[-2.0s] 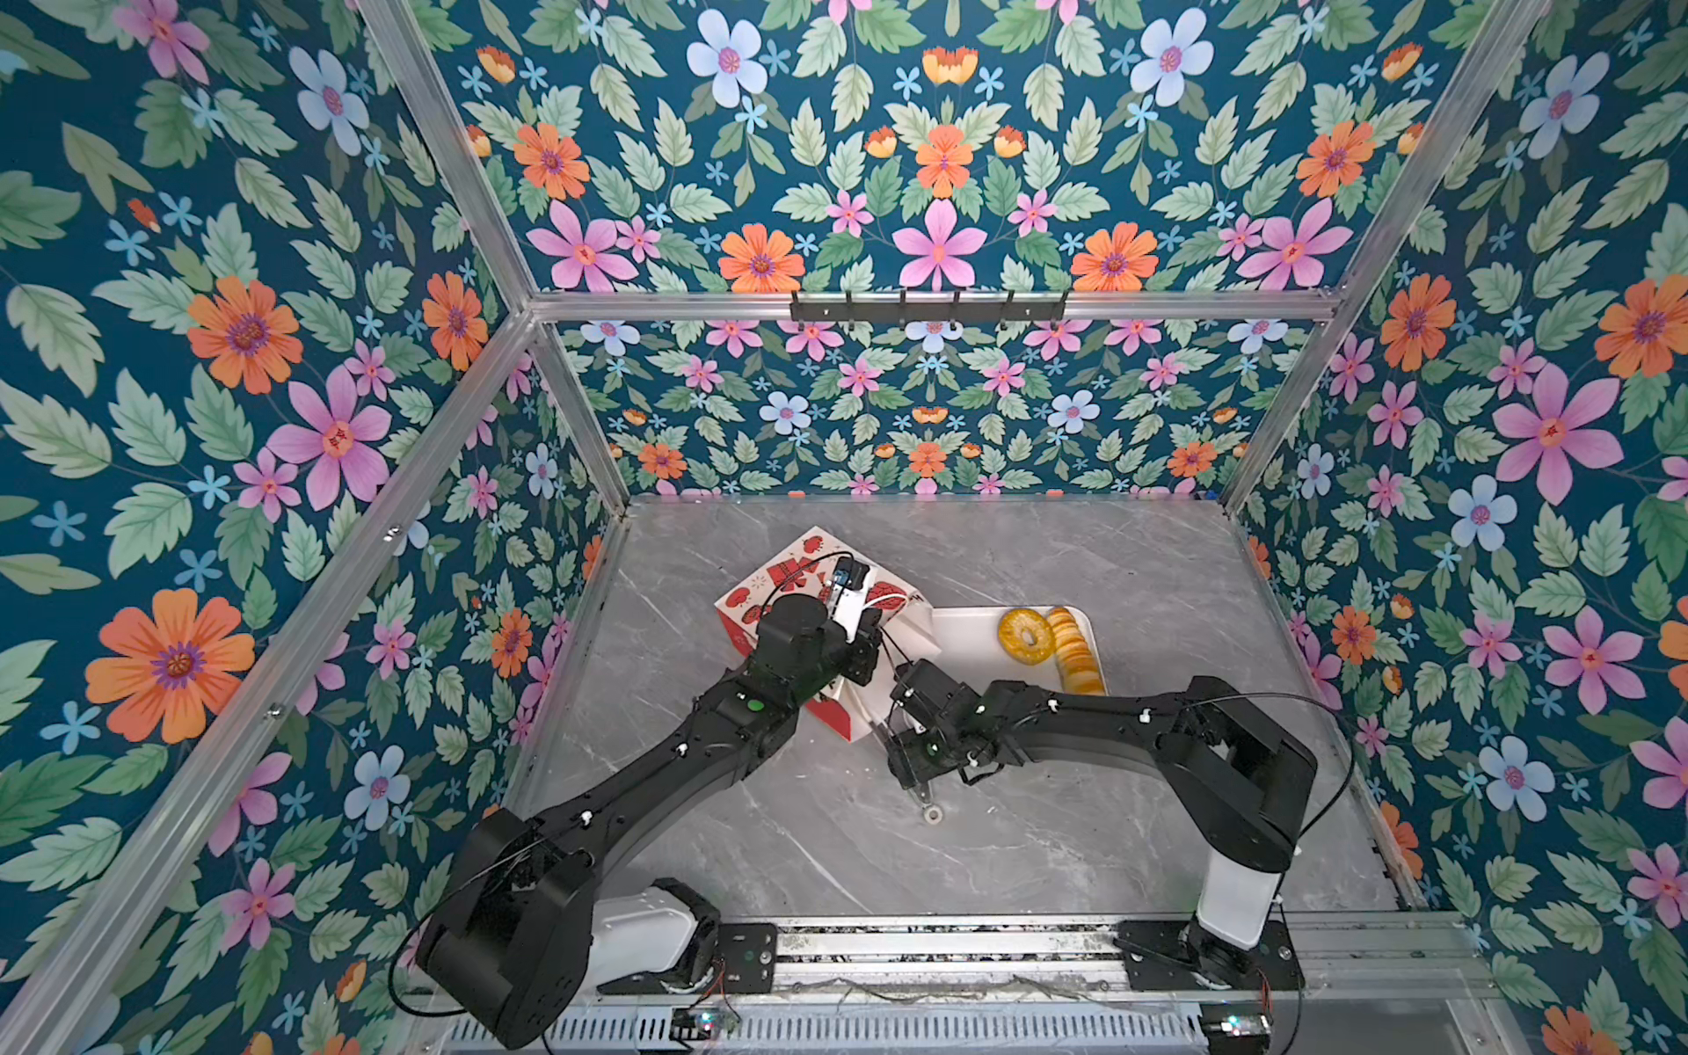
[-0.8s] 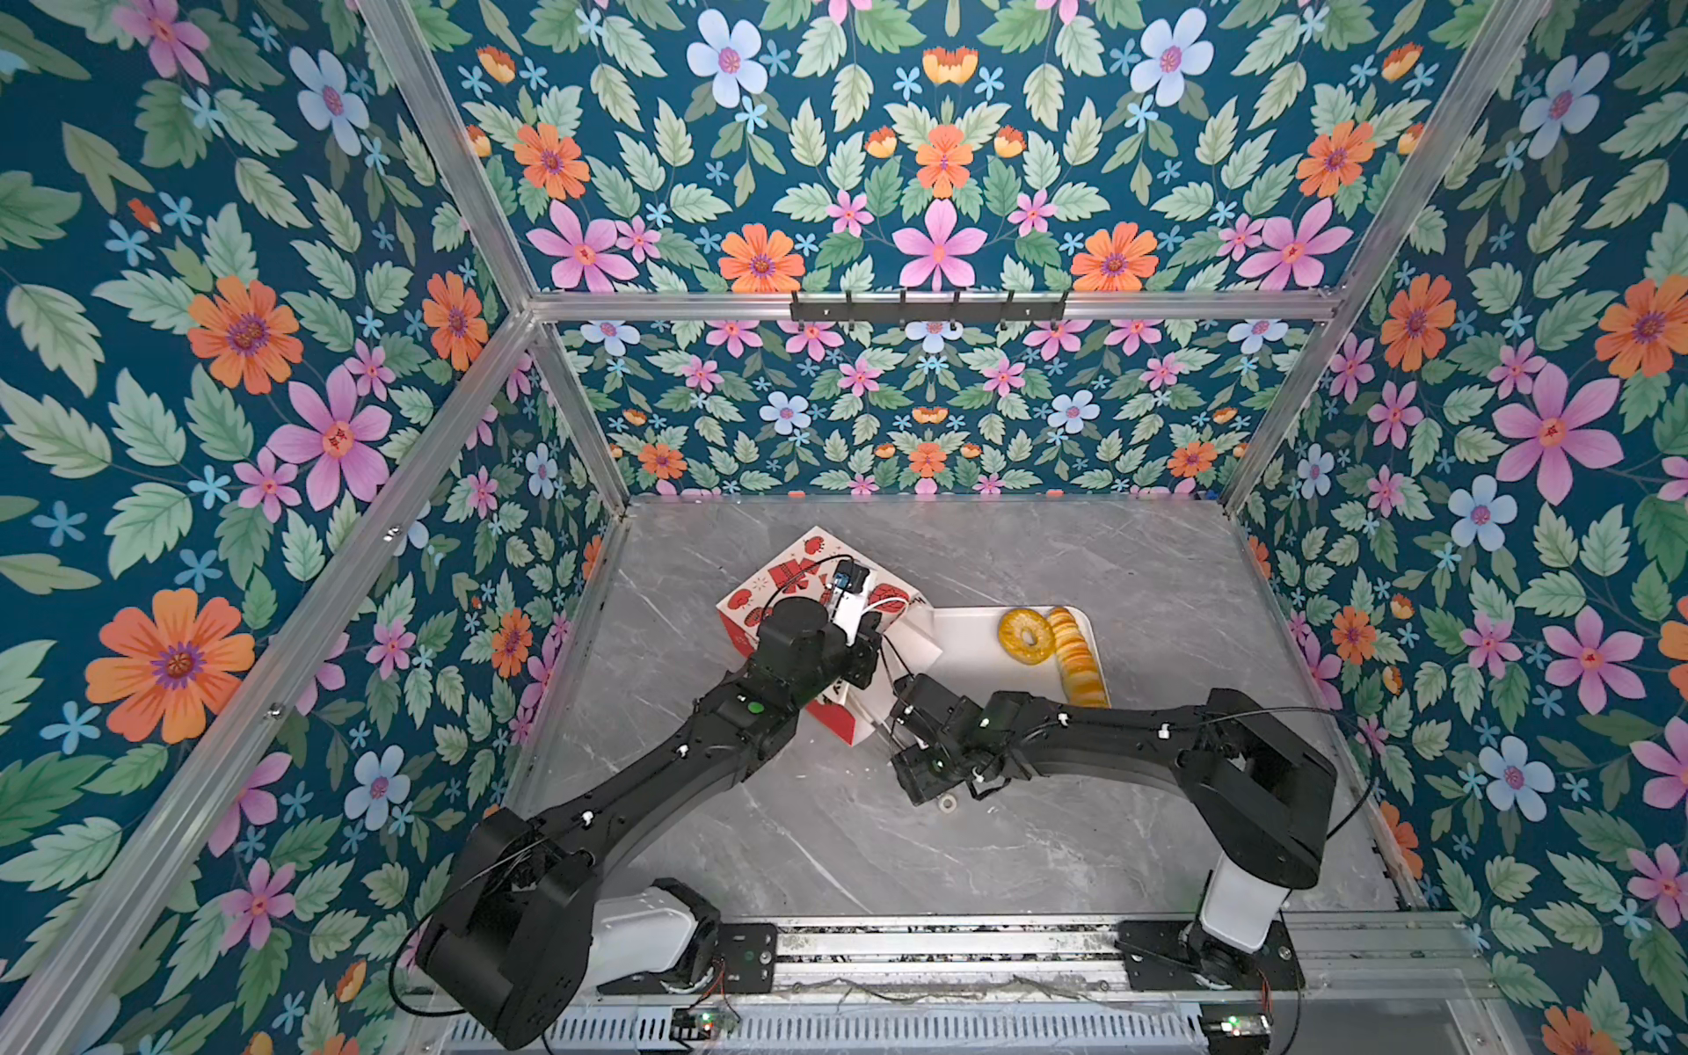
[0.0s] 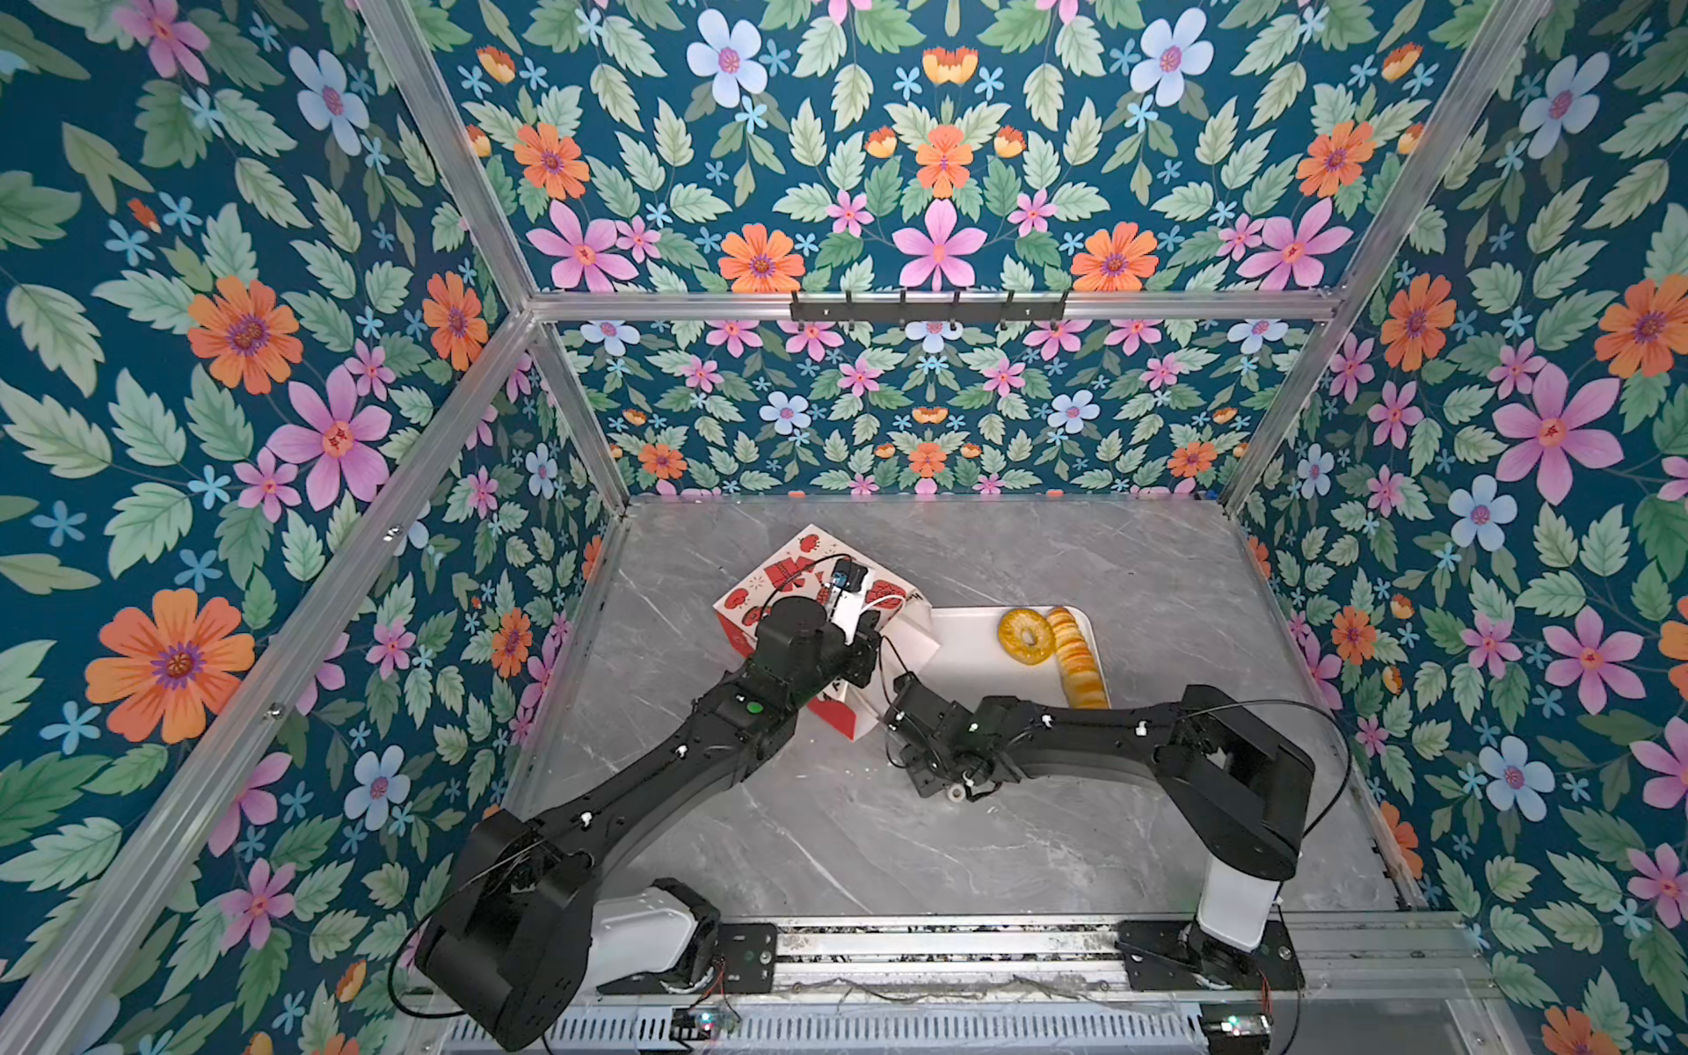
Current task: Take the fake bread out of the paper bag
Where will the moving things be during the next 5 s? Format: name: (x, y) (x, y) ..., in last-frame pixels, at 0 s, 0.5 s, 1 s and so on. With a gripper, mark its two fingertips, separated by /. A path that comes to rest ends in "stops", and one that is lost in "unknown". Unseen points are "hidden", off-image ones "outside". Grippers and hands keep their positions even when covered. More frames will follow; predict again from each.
tongs with white tips: (905, 741) (938, 741) (977, 744) (1004, 746) (998, 746) (992, 746) (992, 746) (992, 746) (997, 746) (971, 739) (908, 720)
robot's right gripper: (918, 765)/(939, 753) (936, 765)/(947, 759) (961, 804)/(972, 798) (1003, 783)/(1014, 780) (1001, 784)/(1020, 781) (993, 774)/(1033, 768) (974, 775)/(1023, 764) (984, 769)/(1026, 761) (1002, 765)/(1016, 762) (960, 774)/(971, 770) (896, 737)/(906, 734)

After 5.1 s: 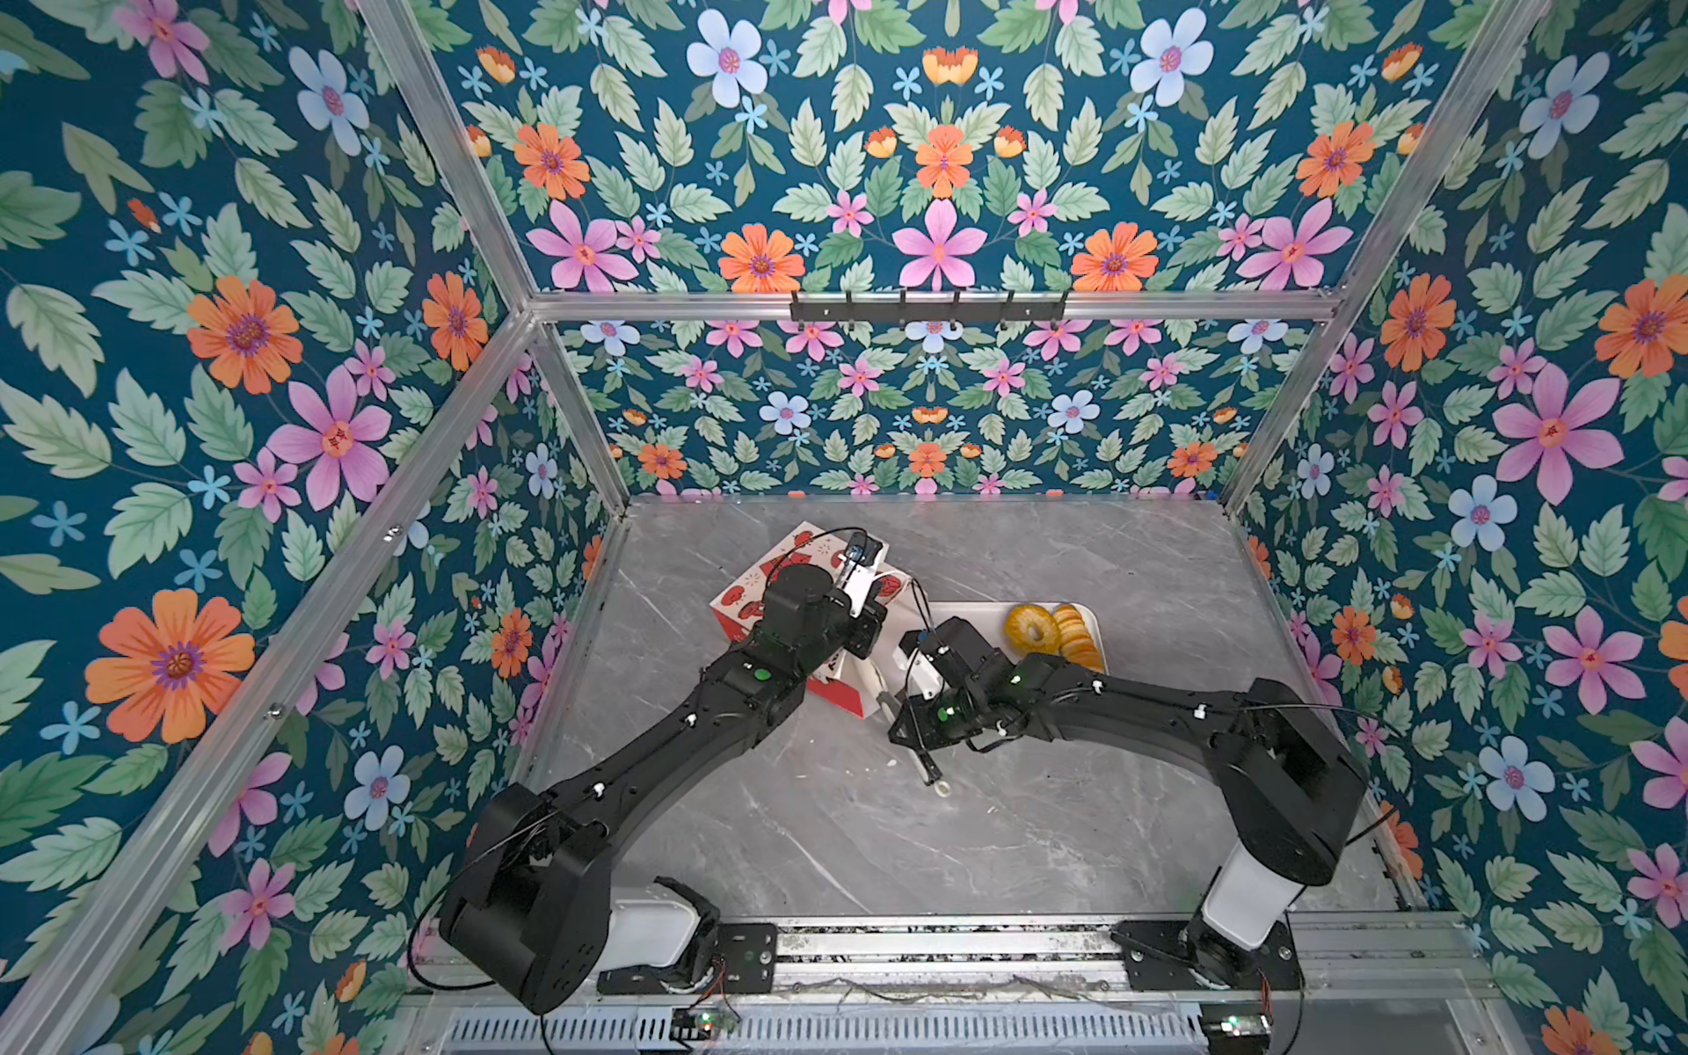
tongs with white tips: (899, 717) (889, 696) (883, 686) (890, 680) (881, 679) (873, 677) (876, 679) (912, 698) (980, 715) (1069, 717) (1109, 717)
orange fake croissant: hidden hidden hidden hidden hidden hidden hidden hidden (915, 657) (1011, 661) (1065, 674)
robot's right gripper: (892, 735)/(903, 732) (881, 708)/(894, 708) (877, 703)/(894, 704) (889, 690)/(908, 692) (882, 684)/(901, 687) (874, 684)/(894, 688) (876, 682)/(887, 685) (911, 711)/(922, 714) (976, 737)/(989, 738) (1077, 743)/(1095, 742) (1101, 752)/(1120, 751)

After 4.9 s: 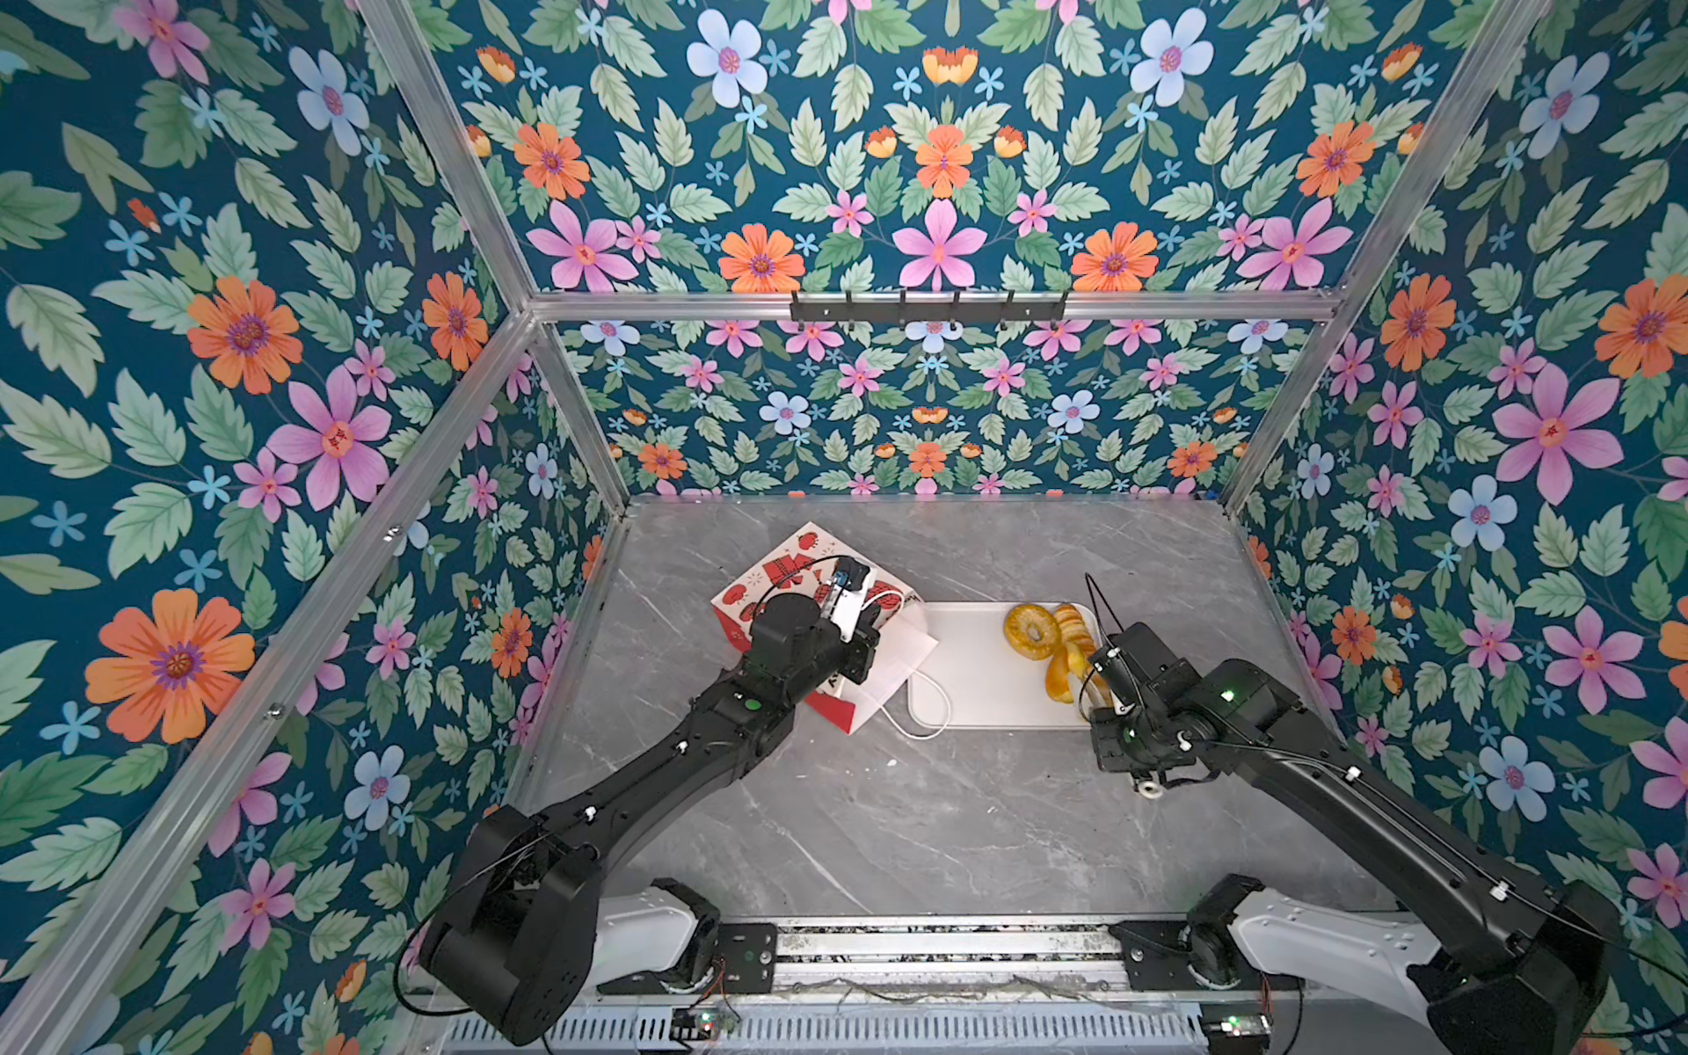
tongs with white tips: (1110, 717) (1099, 713) (1065, 723) (1049, 724) (1032, 723) (1012, 714) (988, 701) (994, 711) (1024, 717) (997, 707) (932, 689)
orange fake croissant: (1065, 673) (1065, 686) (1039, 669) (1023, 665) (1010, 663) (1012, 669) (1013, 673) (1015, 677) stops
robot's right gripper: (1100, 749)/(1119, 748) (1092, 750)/(1109, 748) (1052, 755)/(1075, 751) (1036, 755)/(1061, 752) (1019, 745)/(1047, 742) (995, 738)/(1022, 735) (976, 721)/(1001, 719) (975, 732)/(998, 733) (1016, 736)/(1039, 739) (998, 715)/(1021, 714) (920, 720)/(941, 714)

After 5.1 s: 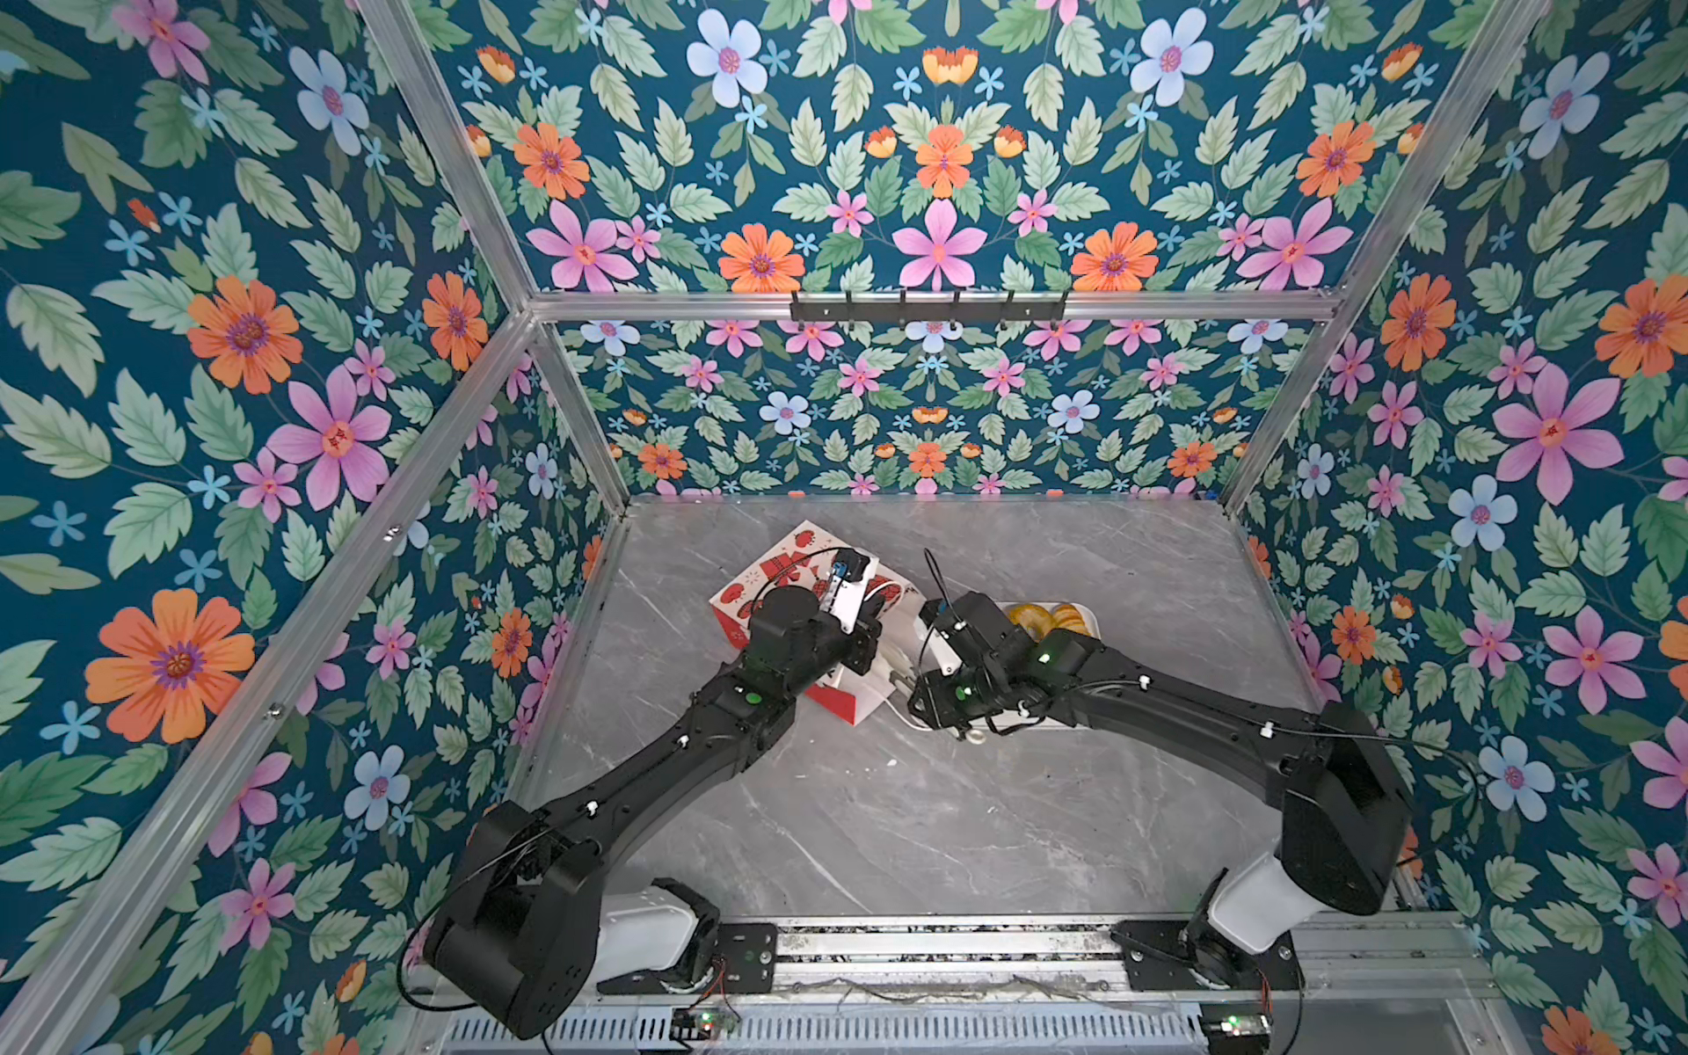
tongs with white tips: (918, 686) (890, 677) (878, 671) (872, 668) (862, 661) (872, 661) (888, 664) (944, 686) (1004, 683) (1045, 678) (1015, 668)
pale yellow striped bread roll: hidden hidden hidden hidden hidden hidden hidden (889, 628) (952, 617) (1001, 610) (993, 612)
robot's left gripper: (882, 599)/(882, 599) (884, 586)/(884, 586) (885, 588)/(885, 588) (887, 586)/(887, 586) (889, 583)/(890, 583) (888, 581)/(889, 581) (889, 583)/(890, 583) (888, 581)/(888, 581) (877, 583)/(877, 583) (860, 592)/(860, 592) (847, 603)/(847, 603)
robot's right gripper: (911, 707)/(932, 701) (896, 688)/(919, 681) (892, 677)/(916, 670) (884, 672)/(908, 667) (874, 665)/(898, 660) (872, 655)/(888, 652) (888, 665)/(901, 662) (938, 704)/(952, 701) (1010, 724)/(1025, 720) (1061, 693)/(1078, 687) (1037, 679)/(1051, 671)

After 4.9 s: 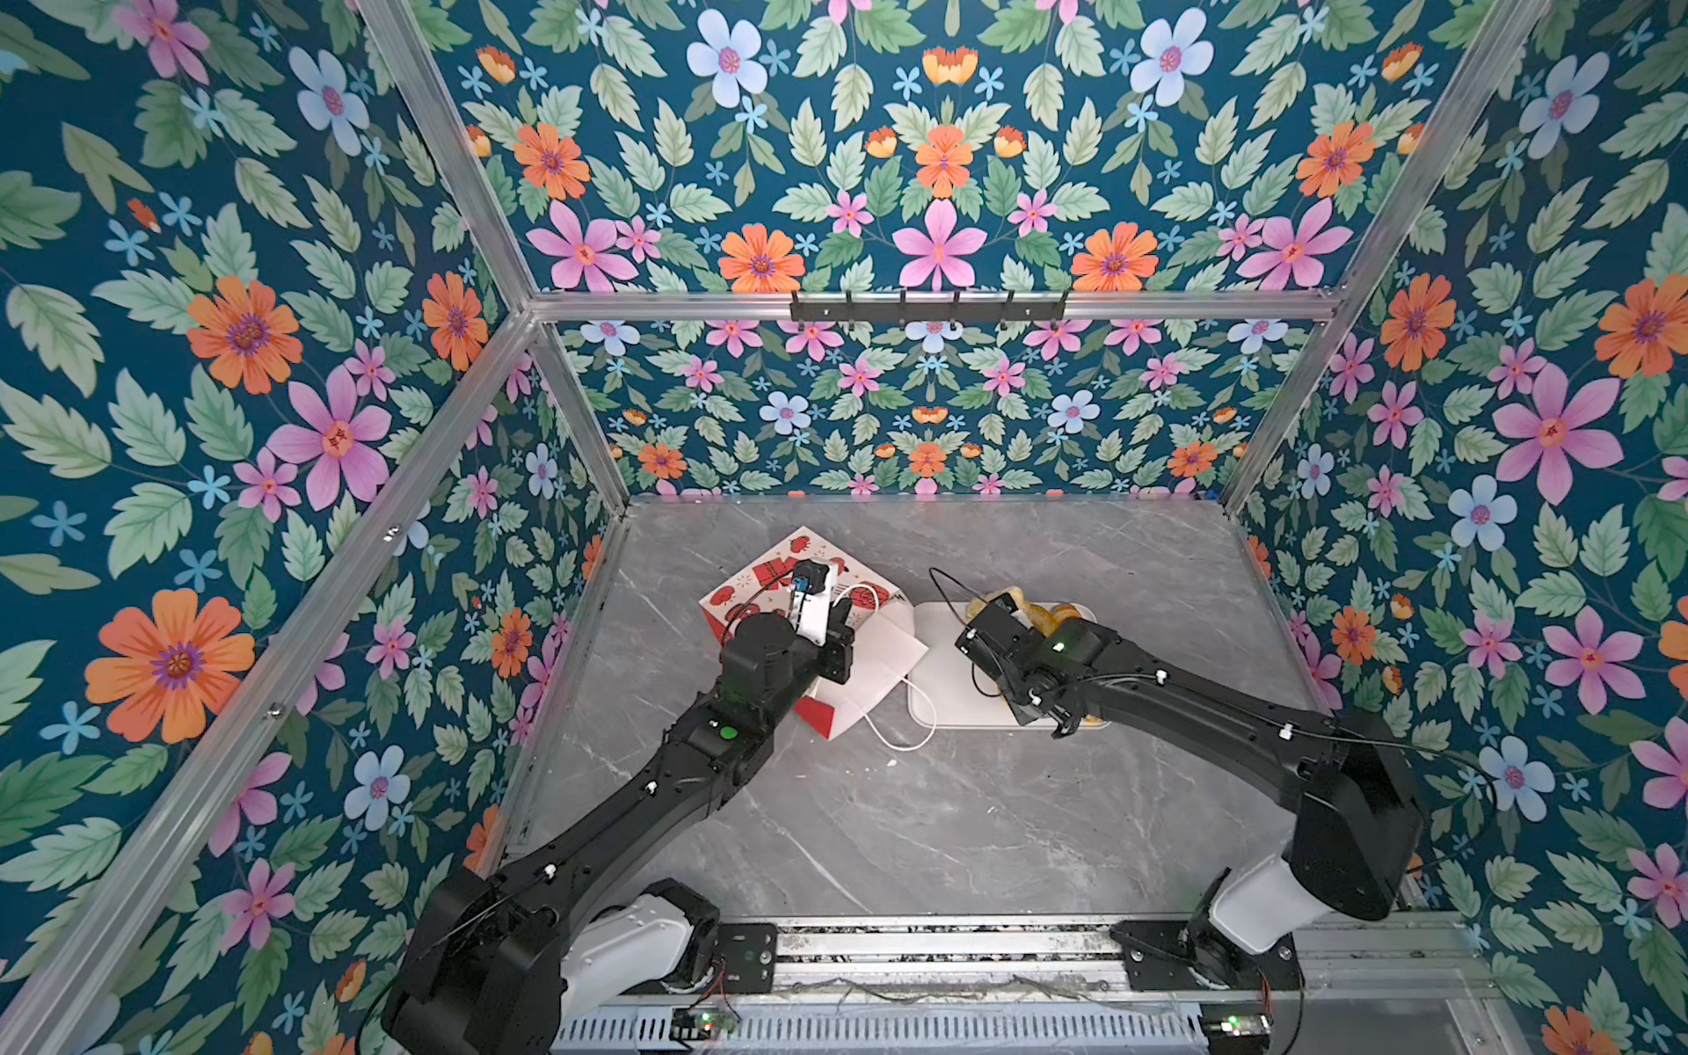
tongs with white tips: (1018, 667) (1002, 670) (995, 688) (990, 710) (992, 710) (994, 700) (990, 693) (990, 688) (962, 708) (899, 713) (852, 705)
pale yellow striped bread roll: (994, 612) (986, 615) (980, 625) (972, 635) (968, 641) (966, 641) (965, 639) (975, 635) stops
robot's left gripper: (849, 602)/(849, 602) (845, 603)/(845, 603) (846, 602)/(846, 602) (844, 610)/(844, 610) (843, 610)/(843, 610) (844, 610)/(844, 610) (844, 607)/(844, 607) (842, 606)/(843, 606) (845, 593)/(845, 593) (852, 575)/(852, 575) (856, 549)/(856, 549)
robot's right gripper: (1041, 682)/(1056, 674) (1030, 684)/(1044, 676) (1013, 708)/(1027, 699) (997, 738)/(1020, 723) (993, 749)/(1018, 734) (981, 727)/(1007, 717) (958, 712)/(980, 707) (978, 709)/(999, 707) (959, 725)/(980, 719) (879, 718)/(898, 711) (835, 721)/(851, 717)

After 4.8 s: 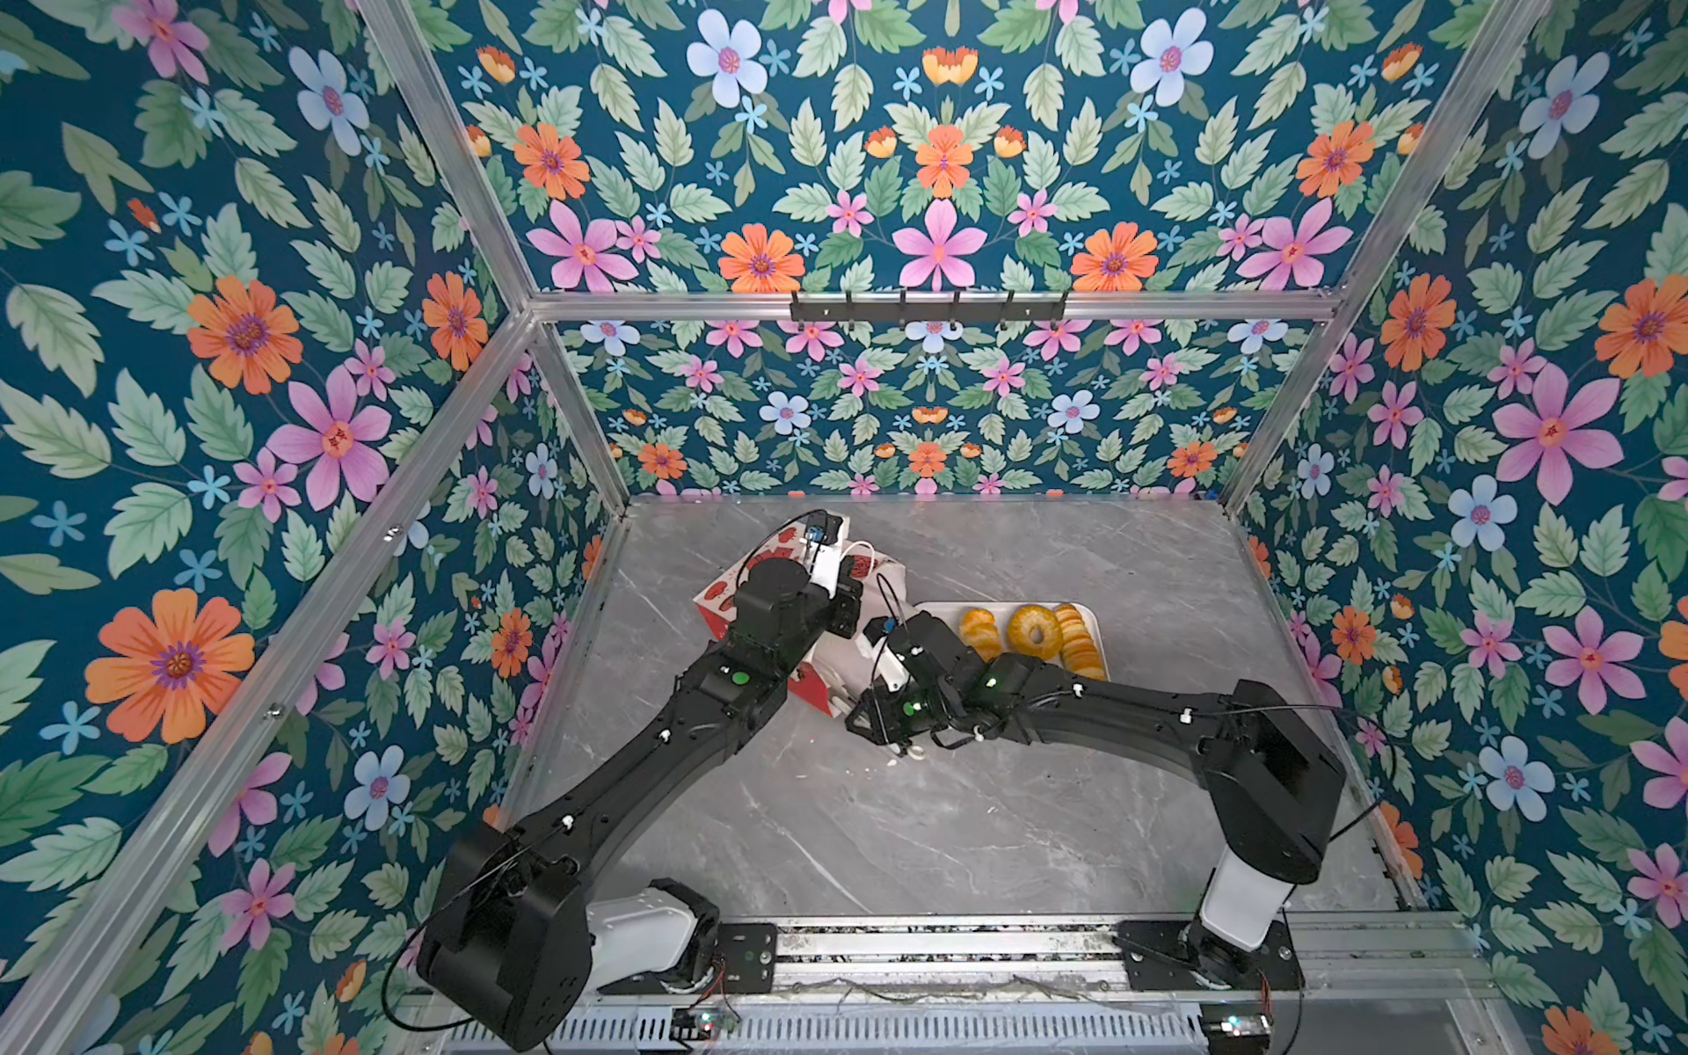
tongs with white tips: (854, 707) (847, 702) (840, 699) (856, 707) (877, 713) (874, 702) (846, 690) (834, 686) (824, 683) (823, 681) (820, 668)
robot's left gripper: (852, 561)/(852, 561) (864, 527)/(864, 527) (890, 517)/(890, 517) (872, 557)/(873, 557) (860, 591)/(860, 591) (859, 608)/(859, 608) (859, 609)/(859, 610) (860, 594)/(861, 594) (866, 586)/(867, 586) stops
robot's right gripper: (848, 722)/(865, 717) (830, 704)/(844, 703) (814, 691)/(824, 694) (842, 709)/(855, 711) (871, 727)/(886, 728) (865, 707)/(880, 708) (843, 696)/(859, 700) (838, 697)/(854, 701) (823, 688)/(839, 693) (809, 694)/(826, 698) (807, 668)/(826, 674)

